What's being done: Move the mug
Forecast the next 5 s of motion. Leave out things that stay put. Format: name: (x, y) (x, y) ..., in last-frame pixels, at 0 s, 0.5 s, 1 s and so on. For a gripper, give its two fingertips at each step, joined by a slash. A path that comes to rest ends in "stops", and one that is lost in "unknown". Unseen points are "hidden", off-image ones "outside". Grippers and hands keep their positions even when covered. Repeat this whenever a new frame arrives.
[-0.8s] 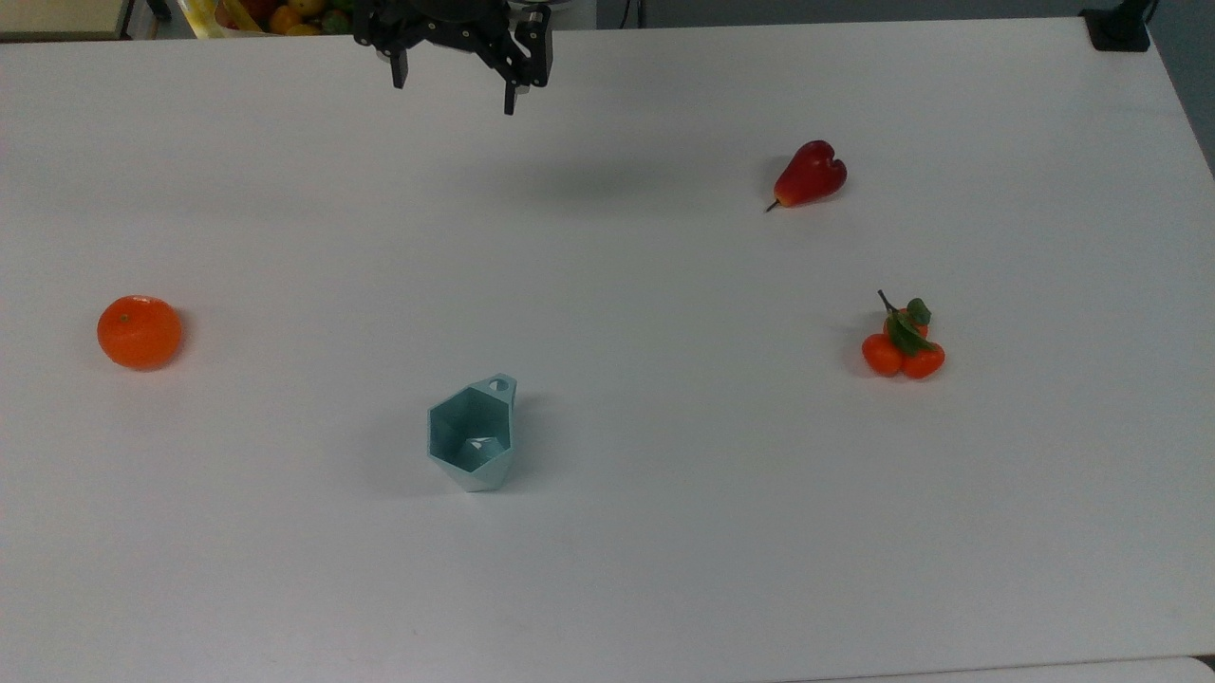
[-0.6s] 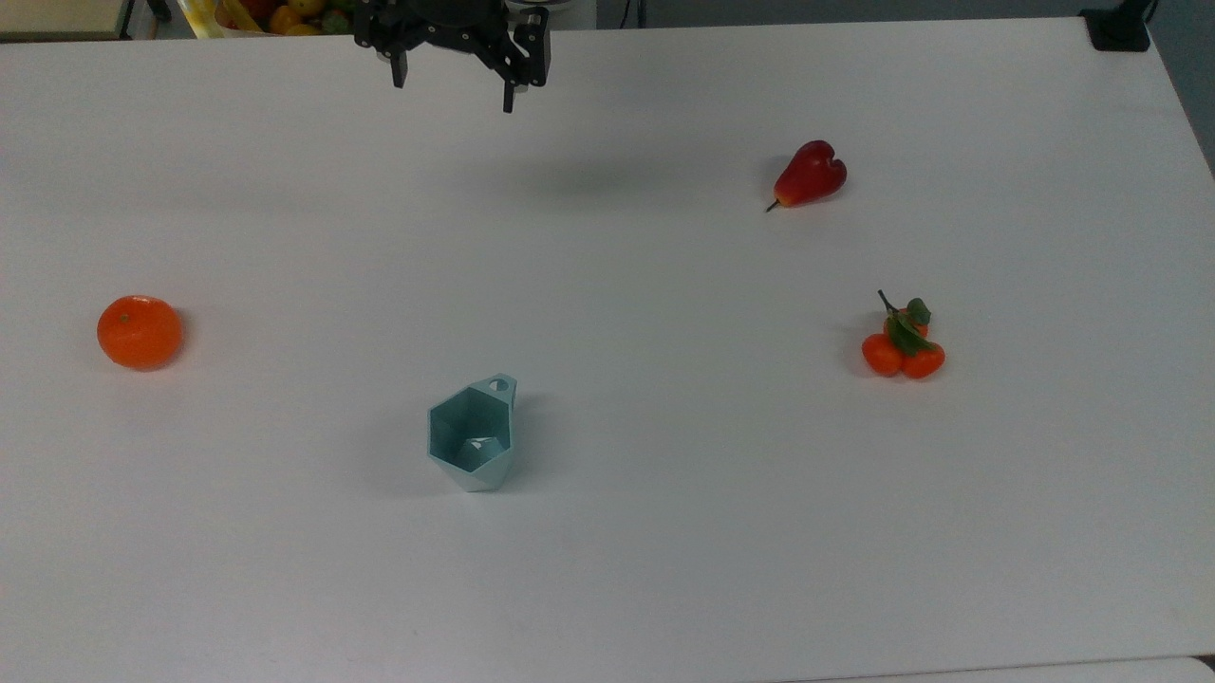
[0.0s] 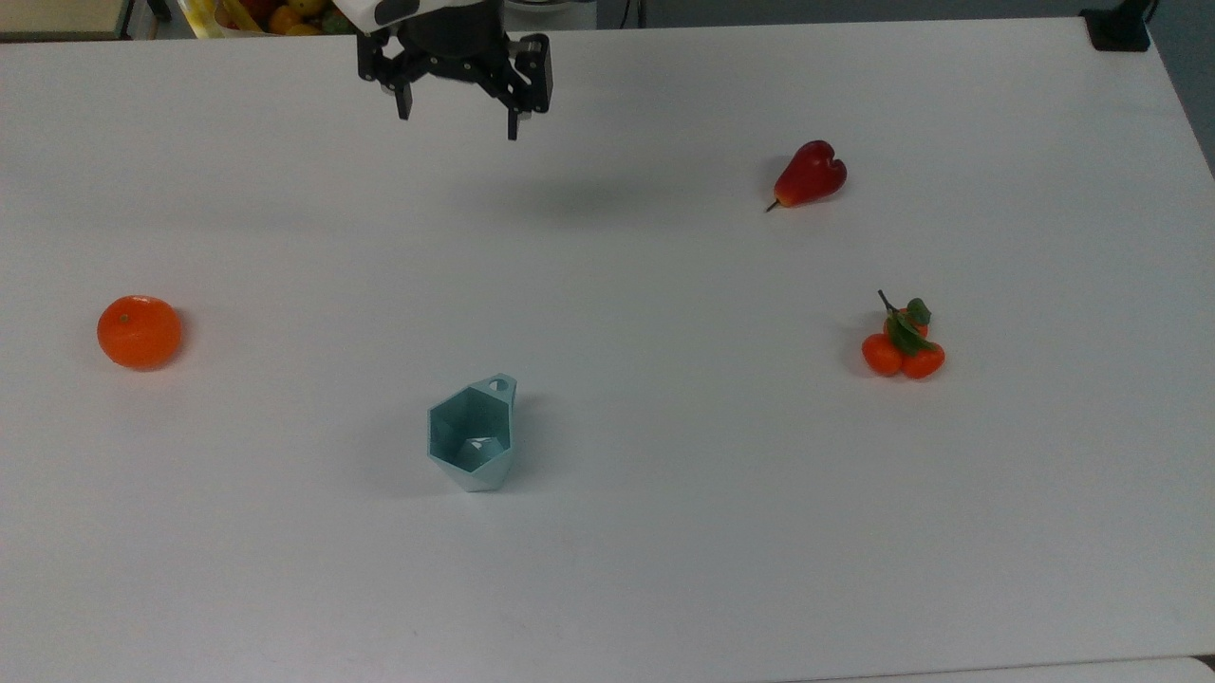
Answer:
teal hexagonal mug: (473, 434) (473, 434) (473, 434) (473, 434) (469, 437) (446, 408) (443, 299) (465, 218) (490, 212) stops
gripper: (410, 115)/(508, 133) (435, 220)/(523, 250) (476, 336)/(550, 371) (495, 387)/(547, 414) (495, 401)/(516, 411) (476, 383)/(499, 393) (451, 258)/(476, 266) (470, 182)/(493, 189) (492, 177)/(514, 183) (481, 159)/(529, 172) (472, 129)/(556, 148)

